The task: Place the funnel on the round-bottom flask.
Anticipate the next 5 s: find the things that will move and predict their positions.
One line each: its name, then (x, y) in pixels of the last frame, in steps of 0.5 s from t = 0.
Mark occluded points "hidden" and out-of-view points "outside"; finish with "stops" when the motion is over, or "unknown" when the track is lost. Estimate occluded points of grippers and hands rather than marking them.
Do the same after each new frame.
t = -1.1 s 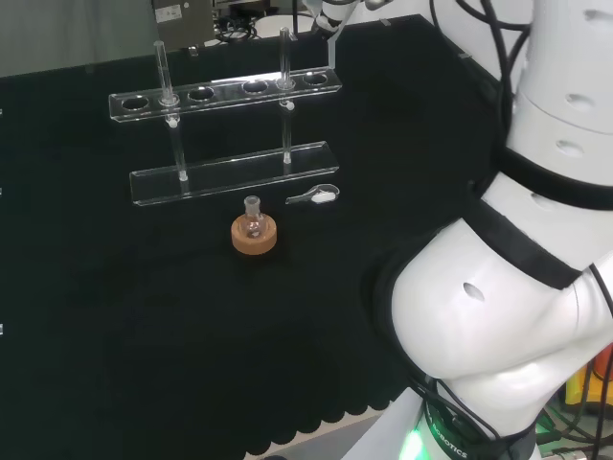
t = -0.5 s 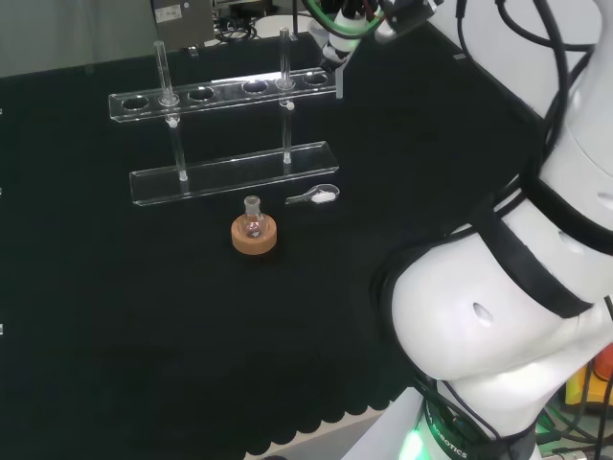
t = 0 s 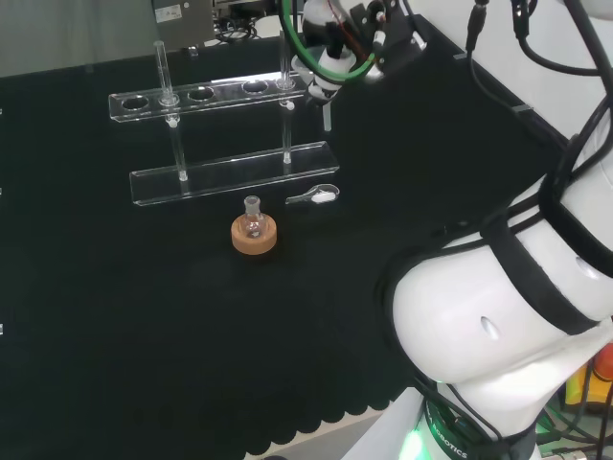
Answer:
translucent plastic funnel: (323, 80) (306, 101) (290, 116) (273, 131) (263, 143) (246, 148) (245, 151) (244, 154) (245, 156) stops
robot's hand: (313, 76) (296, 97) (275, 118) (260, 130) (252, 139) (235, 143) (232, 147) (232, 151) (233, 152) (235, 153) (238, 156)

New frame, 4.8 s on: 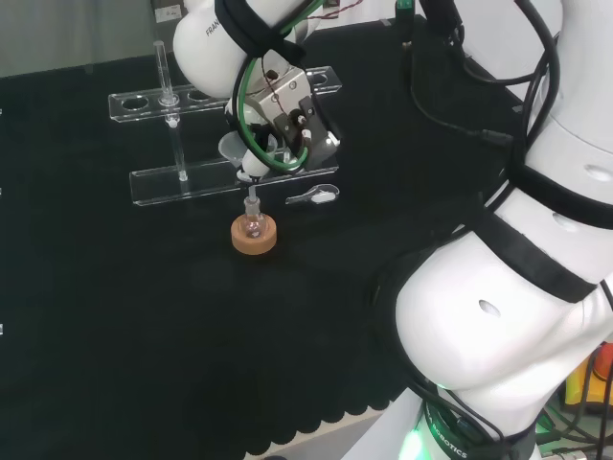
translucent plastic funnel: (248, 159) (247, 161) (247, 163) (248, 164) (249, 165) (248, 171) (246, 178) (244, 181) (241, 184) stops
robot's hand: (237, 155) (236, 158) (234, 161) (236, 166) (237, 161) (238, 167) (237, 175) (236, 176) (248, 172) stops

